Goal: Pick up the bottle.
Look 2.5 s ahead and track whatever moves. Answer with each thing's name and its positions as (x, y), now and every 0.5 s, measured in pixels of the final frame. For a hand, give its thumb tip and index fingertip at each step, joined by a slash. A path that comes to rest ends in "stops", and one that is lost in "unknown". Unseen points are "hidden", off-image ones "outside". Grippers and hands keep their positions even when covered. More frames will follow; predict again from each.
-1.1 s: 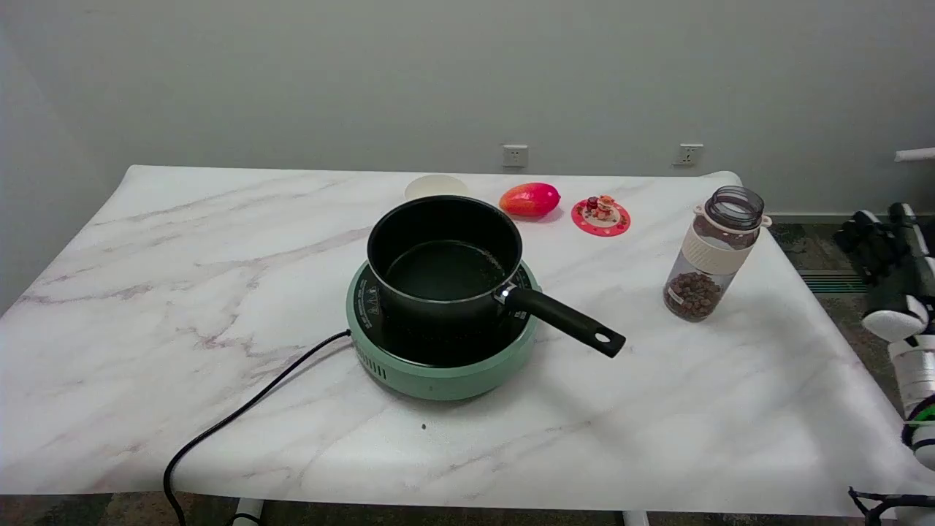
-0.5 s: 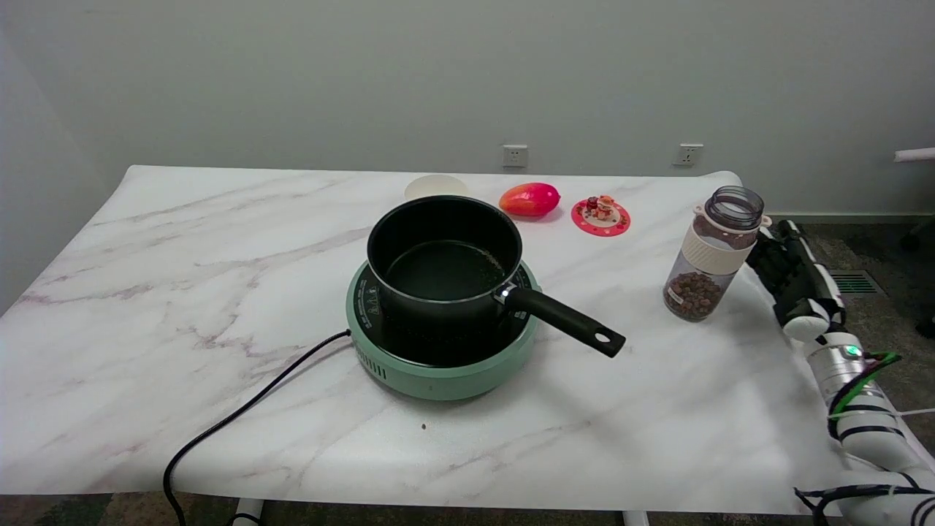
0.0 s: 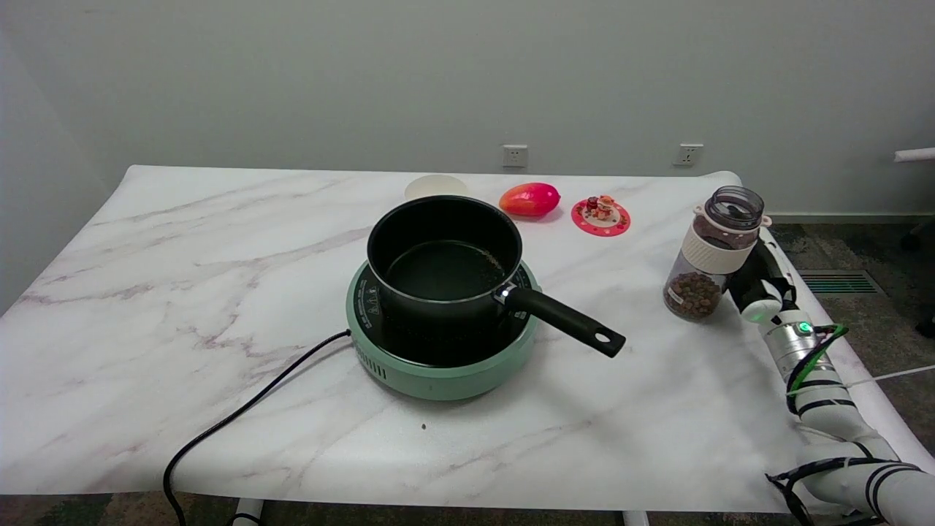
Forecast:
clear bottle with beige sleeve: (713, 254) (710, 254) (706, 253) (708, 243) (711, 230) (714, 217)
five-fingered robot hand: (748, 313)/(707, 240) (713, 299)/(692, 240) (678, 285)/(677, 240) (671, 272)/(675, 233) (672, 259)/(676, 224) (673, 247)/(678, 215)

